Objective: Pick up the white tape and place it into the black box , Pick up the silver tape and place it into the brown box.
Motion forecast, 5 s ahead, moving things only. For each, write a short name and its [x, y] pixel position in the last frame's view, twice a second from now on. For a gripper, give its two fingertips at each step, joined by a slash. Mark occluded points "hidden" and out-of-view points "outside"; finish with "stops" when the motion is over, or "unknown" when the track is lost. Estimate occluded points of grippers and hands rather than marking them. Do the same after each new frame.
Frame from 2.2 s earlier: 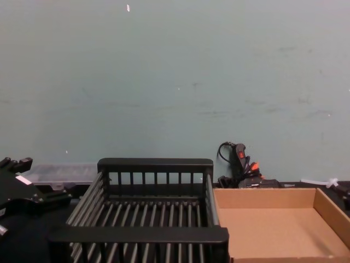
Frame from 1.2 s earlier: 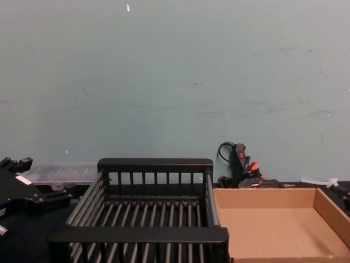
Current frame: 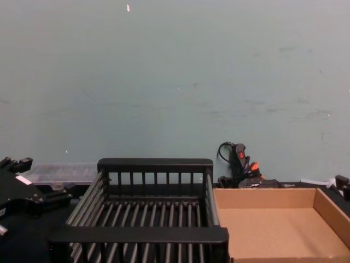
right gripper: [338, 181]/[349, 169] [334, 195]/[349, 182] [329, 209]/[349, 196] [333, 238]/[349, 225] outside outside outside outside outside outside outside

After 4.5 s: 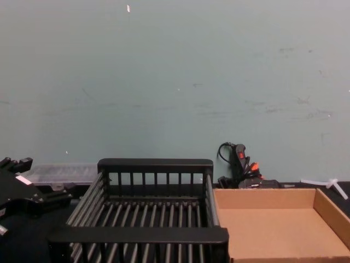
silver tape roll: hidden hidden hidden hidden hidden [339, 261] [333, 234] [316, 206] [303, 206] [291, 212] [284, 219]
right gripper: outside outside outside outside outside outside [337, 210]/[348, 204] [322, 191]/[332, 186] [308, 192]/[318, 187] [296, 199]/[305, 195] [286, 204]/[300, 199]

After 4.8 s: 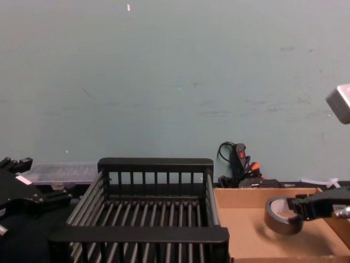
silver tape roll: [284, 216] [285, 223] [286, 229] stops
right gripper: [289, 203]/[297, 199] [283, 205]/[303, 197] [276, 206]/[309, 195] [277, 205]/[314, 192] [279, 203]/[317, 189] [291, 218]/[329, 203] [310, 245]/[347, 229] outside outside outside outside

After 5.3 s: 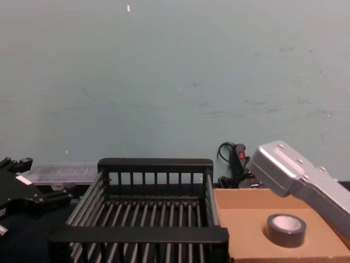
white tape roll: hidden hidden hidden hidden hidden hidden hidden hidden [211, 256] [212, 225] [205, 190]
right gripper: outside outside outside outside outside outside outside outside [228, 236]/[235, 229] [228, 203]/[234, 197] [220, 170]/[226, 165]

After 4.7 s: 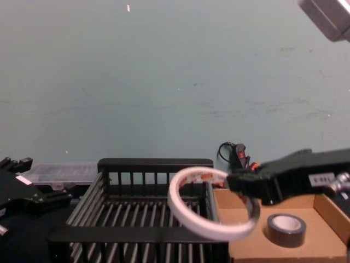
white tape roll: [213, 204] [199, 181] [186, 171] [177, 182] [171, 194] [171, 207] [171, 219] [172, 232] stops
right gripper: [229, 182]/[234, 176] [215, 162]/[221, 157] [201, 156]/[208, 152] [192, 166]/[198, 163] [186, 180]/[193, 175] [181, 185]/[196, 177] [176, 188]/[200, 175] [171, 192]/[205, 173] [181, 169]/[220, 150] [234, 173]/[275, 154] [287, 176]/[331, 158]

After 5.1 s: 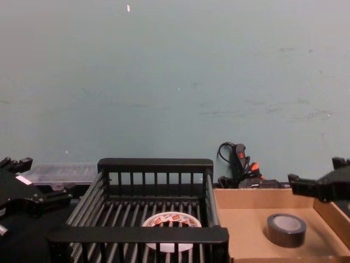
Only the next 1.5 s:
right gripper: [290, 181]/[335, 163] [291, 198]/[336, 177] stops

